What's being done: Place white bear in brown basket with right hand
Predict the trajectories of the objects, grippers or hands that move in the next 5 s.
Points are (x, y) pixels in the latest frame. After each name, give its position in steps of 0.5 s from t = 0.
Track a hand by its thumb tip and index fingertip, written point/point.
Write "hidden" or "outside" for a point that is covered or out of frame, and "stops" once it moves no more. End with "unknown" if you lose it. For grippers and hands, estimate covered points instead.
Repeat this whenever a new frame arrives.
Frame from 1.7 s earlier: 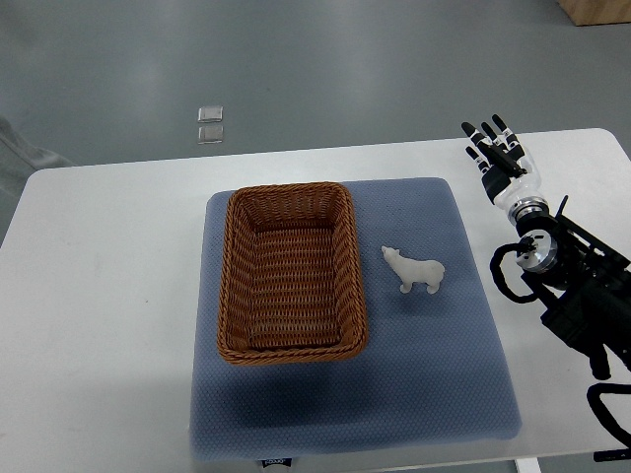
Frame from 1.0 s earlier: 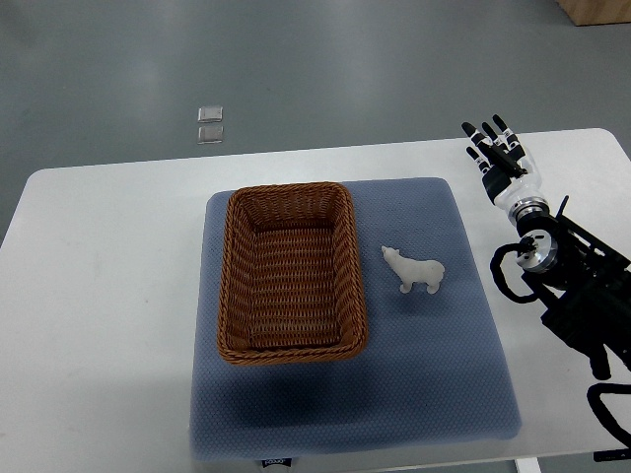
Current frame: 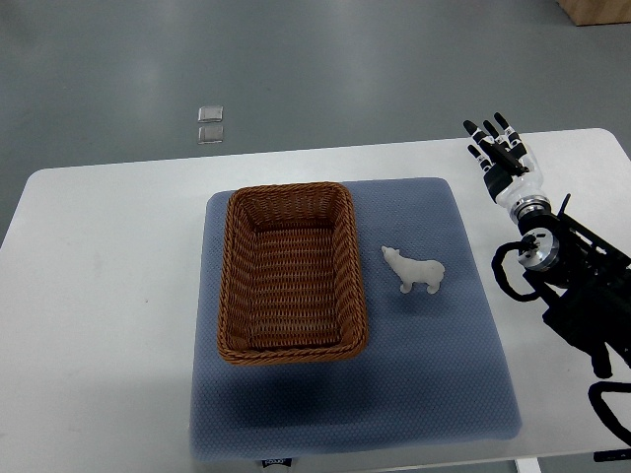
white toy bear: (414, 269) (414, 269) (414, 269) (414, 269) (414, 269) (414, 269) (414, 269) (414, 269) (417, 271) (422, 274) (423, 253)
black and white robot hand: (467, 124)/(497, 114) (457, 113)/(487, 93) (448, 102)/(477, 71) (435, 98)/(460, 52) (414, 176)/(401, 113) (431, 243)/(389, 184) (441, 269)/(392, 217) (430, 290)/(379, 240) (424, 288)/(376, 250) (422, 290)/(381, 262) (425, 268)/(384, 240)

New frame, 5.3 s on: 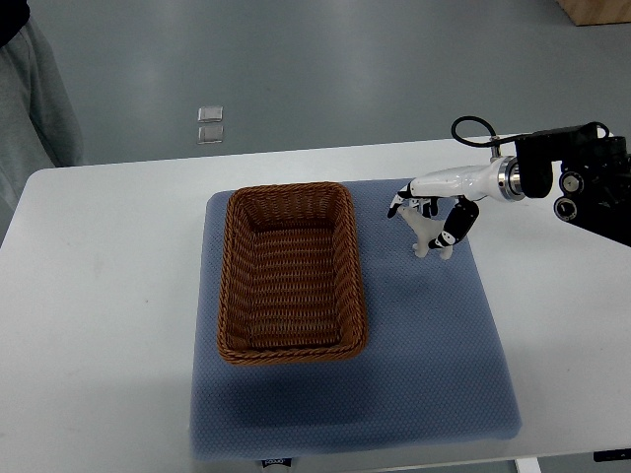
white toy bear: (427, 231) (396, 169) (298, 196) (304, 220) (303, 221) (301, 229) (301, 231) stops
black and white robot hand: (431, 245)/(389, 216) (398, 185)/(356, 154) (303, 210)/(256, 183) (306, 236)/(266, 206) (305, 236)/(266, 206) (302, 245)/(264, 214) (299, 249)/(257, 209) (297, 253)/(249, 205) (295, 230)/(243, 174) (305, 113)/(295, 56) (366, 42)/(396, 12)

